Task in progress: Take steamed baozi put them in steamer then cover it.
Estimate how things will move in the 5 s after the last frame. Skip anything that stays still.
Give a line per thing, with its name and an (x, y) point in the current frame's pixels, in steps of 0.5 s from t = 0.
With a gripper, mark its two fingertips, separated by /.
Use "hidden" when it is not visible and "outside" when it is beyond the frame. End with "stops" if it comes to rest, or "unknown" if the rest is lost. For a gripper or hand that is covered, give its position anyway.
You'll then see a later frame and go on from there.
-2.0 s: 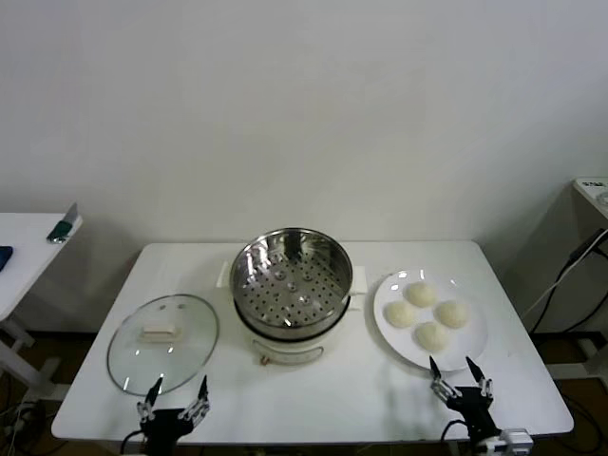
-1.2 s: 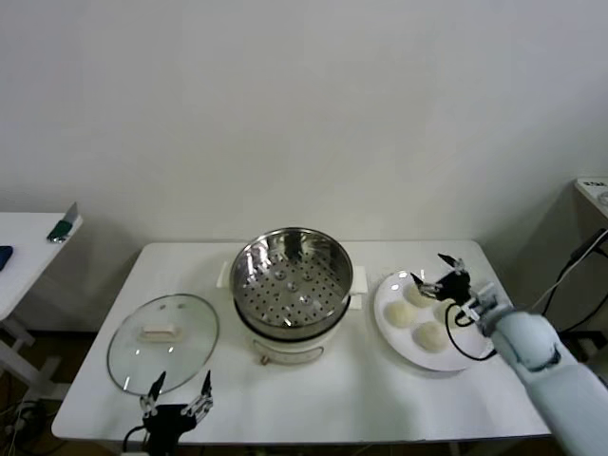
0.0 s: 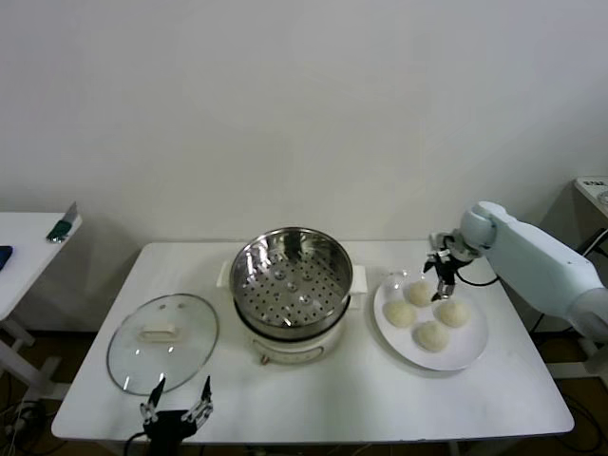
white baozi: (421, 294) (419, 294) (418, 284) (371, 224) (311, 247) (295, 257) stops
robot's right gripper: (427, 274)/(433, 303) (422, 281)/(427, 305) (416, 258)/(423, 279) (340, 212)/(360, 230) (297, 248)/(321, 256) (285, 255)/(309, 261) (285, 242)/(318, 252) (377, 229)/(401, 255) (407, 282)/(418, 314) (404, 302)/(409, 332) (404, 304)/(407, 328)

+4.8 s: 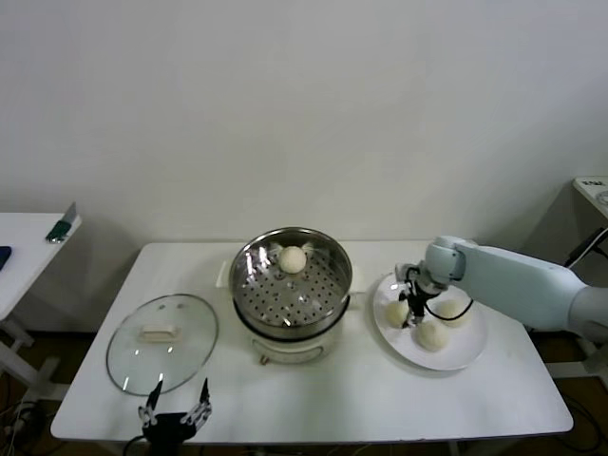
white baozi: (400, 313) (399, 306) (377, 252) (305, 252) (261, 264) (260, 281) stops
white baozi: (431, 335) (431, 335) (431, 335) (431, 335) (431, 335) (431, 335) (431, 335) (431, 335) (431, 335) (430, 334) (406, 300)
robot's left gripper: (161, 379)/(205, 377) (163, 377)/(207, 374) (167, 373)/(211, 371) stops
robot's right gripper: (403, 305)/(406, 329) (401, 292)/(404, 315) (369, 232)/(373, 256) (284, 224)/(288, 250) (267, 257)/(270, 282) (266, 267)/(269, 297) (288, 250)/(294, 285) (395, 269)/(404, 303) (435, 306)/(443, 340) (432, 323)/(437, 351) (418, 283)/(428, 308)

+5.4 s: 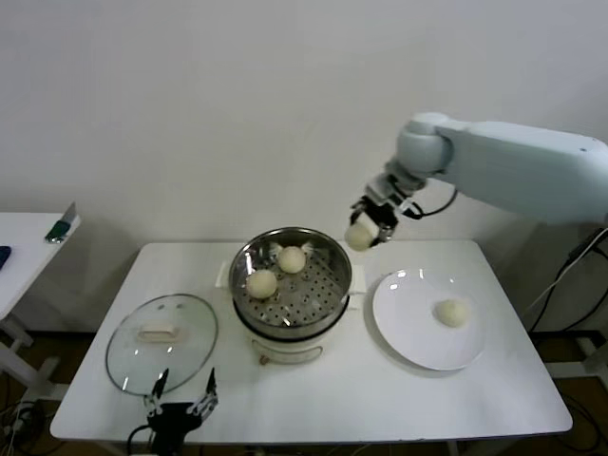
white baozi: (360, 236) (304, 286) (291, 311) stops
white baozi: (452, 313) (452, 313) (452, 313) (452, 313) (452, 313) (452, 313) (452, 313) (451, 308) (408, 251) (360, 252) (314, 271)
robot's right gripper: (342, 231)/(363, 251) (287, 290)/(317, 298) (279, 311)/(308, 313) (278, 290)/(315, 298) (385, 237)/(410, 264) (449, 273)/(462, 303) (453, 294)/(463, 324) (452, 299)/(459, 323) (410, 241)/(416, 265) (330, 228)/(336, 254) (318, 260)/(324, 285)

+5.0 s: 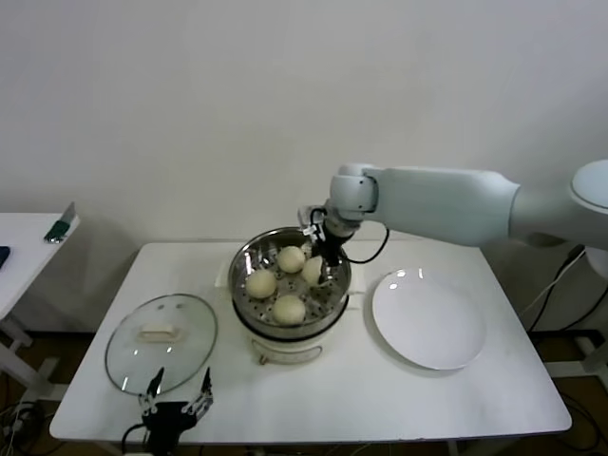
white baozi: (314, 271) (315, 282) stops
glass lid with white handle: (162, 344) (162, 344) (162, 344) (162, 344) (162, 344) (162, 344) (162, 344) (162, 344) (162, 344) (158, 342) (151, 324)
robot's left gripper: (162, 367)/(206, 366) (162, 366)/(207, 365) (162, 362)/(207, 361) (155, 348)/(200, 348) (151, 327)/(197, 330) (119, 313)/(163, 324) (124, 322)/(150, 339) (130, 321)/(147, 339) (135, 313)/(149, 329) (144, 315)/(148, 320) (133, 307)/(135, 308)
robot's right gripper: (318, 260)/(324, 285) (317, 270)/(324, 296) (312, 247)/(317, 279) (330, 181)/(314, 210) (413, 212)/(386, 230) (450, 280)/(418, 289) (459, 331)/(425, 335) (468, 351)/(434, 353) (472, 354)/(437, 355) (470, 353)/(435, 353) (469, 347)/(434, 348)

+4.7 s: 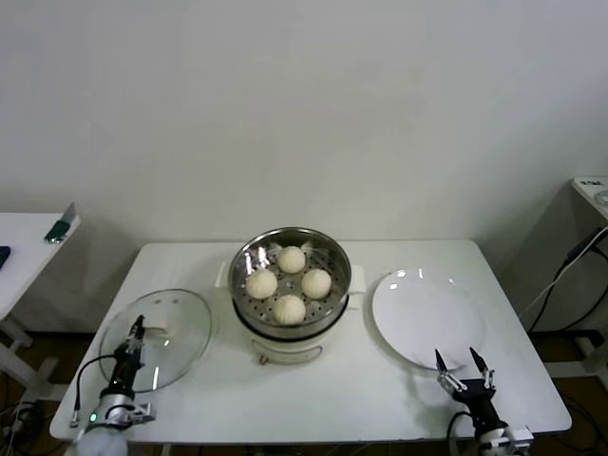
glass lid with white handle: (156, 340) (148, 313) (172, 279) (223, 272) (277, 268) (290, 271) stops
robot's left gripper: (142, 316)/(144, 318) (129, 293)/(131, 294) (144, 247)/(147, 249) (201, 240)/(203, 242) (258, 234)/(259, 237) (281, 236)/(282, 239) (280, 243)/(281, 246) (277, 243)/(277, 246) (278, 244)/(279, 247) (280, 243)/(285, 259) (253, 238)/(277, 264)
robot's right gripper: (471, 350)/(436, 351) (469, 346)/(434, 347) (470, 342)/(435, 344) (470, 335)/(435, 338) (476, 332)/(441, 335) (479, 331)/(443, 333) (478, 333)/(442, 335) (479, 335)/(443, 337) (476, 335)/(441, 337) (474, 334)/(439, 335) (471, 333)/(436, 332)

